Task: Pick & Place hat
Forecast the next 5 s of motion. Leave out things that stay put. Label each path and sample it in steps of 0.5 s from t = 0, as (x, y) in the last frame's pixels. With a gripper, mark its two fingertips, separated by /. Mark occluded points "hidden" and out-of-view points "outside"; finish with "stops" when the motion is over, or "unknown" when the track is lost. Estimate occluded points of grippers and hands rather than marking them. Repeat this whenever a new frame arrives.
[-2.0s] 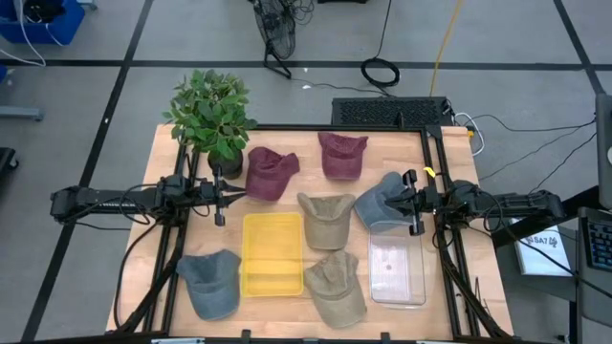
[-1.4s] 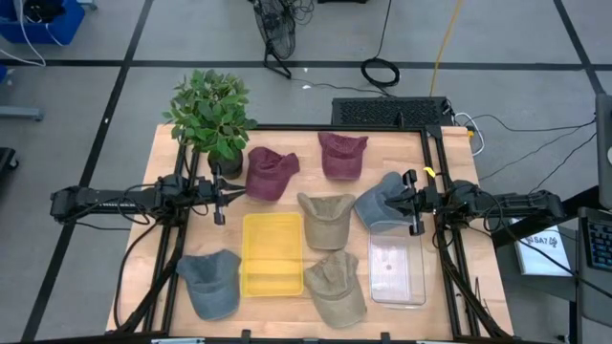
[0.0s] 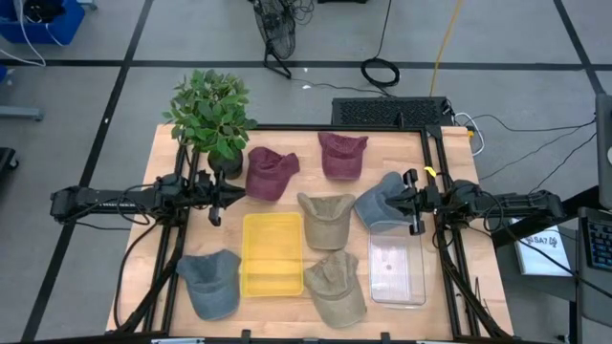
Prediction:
tan baseball cap: (326, 220) (326, 220) (326, 220) (326, 220) (326, 220) (326, 220) (327, 219) (328, 218) (334, 217) (340, 216) (365, 233)
robot's left gripper: (247, 191)/(247, 193) (253, 204)/(253, 205) (296, 206)/(296, 207) (328, 201)/(329, 211) (328, 207)/(329, 222) (329, 208)/(330, 223) (333, 212)/(333, 225) (333, 217)/(333, 218) (335, 209)/(335, 210) (340, 222)/(340, 223) (359, 242)/(359, 243)

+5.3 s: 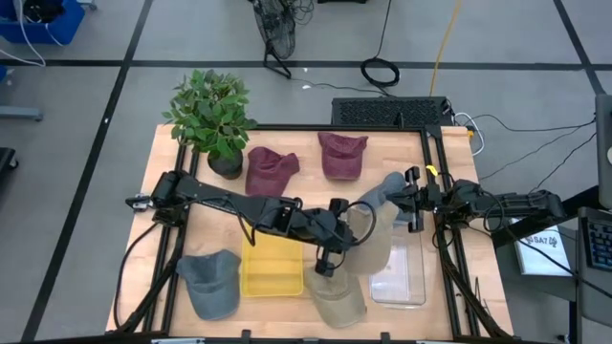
tan baseball cap: (367, 236) (380, 257) (395, 260) (400, 260) (390, 260) (383, 254) stops
clear plastic tray: (397, 265) (397, 265) (397, 265) (397, 265) (390, 259) (384, 253) stops
robot's left gripper: (360, 242)/(360, 243) (371, 262)/(371, 262) (392, 270)/(392, 271) (392, 266)/(392, 267) (381, 261)/(381, 261) (377, 258)/(377, 259) (381, 254)/(379, 266) (347, 253)/(342, 272) (318, 267)/(313, 278) (311, 274)/(311, 275) (319, 276)/(319, 276)
robot's right gripper: (385, 197)/(385, 197) (384, 187)/(384, 187) (384, 182)/(384, 182) (387, 174)/(387, 174) (388, 173)/(388, 173) (388, 172)/(388, 172) (388, 173)/(388, 173) (388, 175)/(388, 175) (400, 192)/(400, 192) (398, 205)/(398, 205) (395, 214)/(395, 214)

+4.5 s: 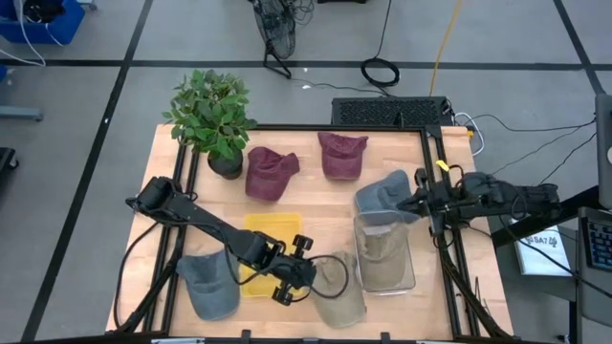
tan baseball cap: (336, 288) (336, 288) (336, 288) (336, 288) (336, 288) (337, 288) (337, 288) (335, 285) (344, 272) (363, 261) (376, 257)
robot's left gripper: (311, 274)/(311, 275) (319, 276)/(319, 276) (327, 272)/(327, 277) (334, 288)/(330, 308) (333, 278)/(331, 297) (331, 288)/(330, 296) (338, 289)/(338, 290) (341, 285)/(341, 285) (346, 273)/(346, 273) (359, 253)/(359, 253) (377, 248)/(377, 248)
robot's right gripper: (398, 205)/(398, 205) (395, 214)/(395, 214) (397, 213)/(397, 213) (396, 213)/(396, 213) (397, 212)/(397, 212) (397, 212)/(397, 212) (397, 212)/(397, 212) (397, 212)/(397, 212) (397, 212)/(397, 212) (404, 207)/(404, 207) (410, 187)/(410, 187)

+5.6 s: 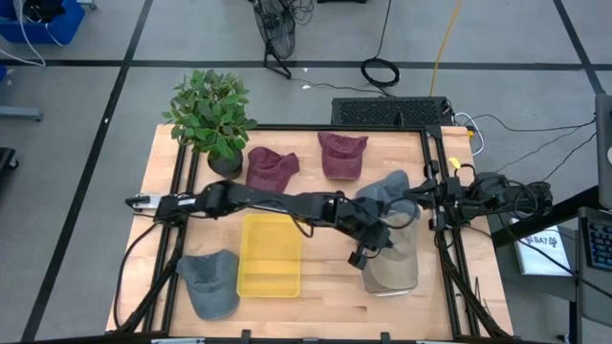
robot's left gripper: (394, 246)/(394, 246) (388, 250)/(387, 250) (395, 244)/(391, 254) (386, 249)/(385, 250) (377, 248)/(377, 248) (381, 249)/(380, 252) (326, 226)/(326, 226) (264, 179)/(264, 180) (266, 204)/(266, 205) (264, 210)/(264, 213) (262, 214)/(262, 217)
robot's right gripper: (406, 190)/(406, 190) (405, 192)/(405, 192) (404, 192)/(404, 192) (405, 192)/(405, 192) (403, 193)/(403, 193) (400, 195)/(400, 195) (390, 198)/(390, 198) (377, 204)/(377, 204) (389, 226)/(389, 226) (386, 248)/(386, 248) (381, 253)/(381, 253)

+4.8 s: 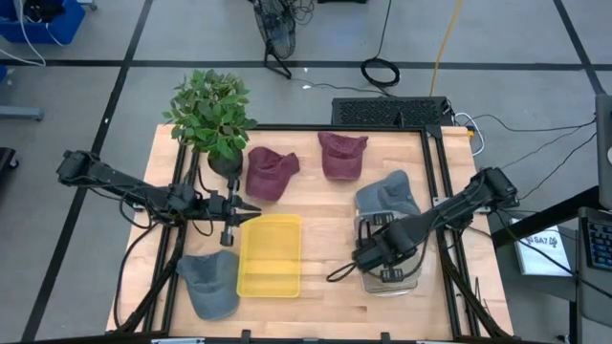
robot's right gripper: (382, 249)/(382, 249) (377, 257)/(377, 257) (383, 251)/(383, 251) (356, 228)/(356, 228) (337, 180)/(337, 180) (331, 152)/(331, 152) (332, 167)/(332, 167) (333, 142)/(333, 142) (327, 111)/(327, 111) (333, 108)/(333, 108) (343, 128)/(344, 125)

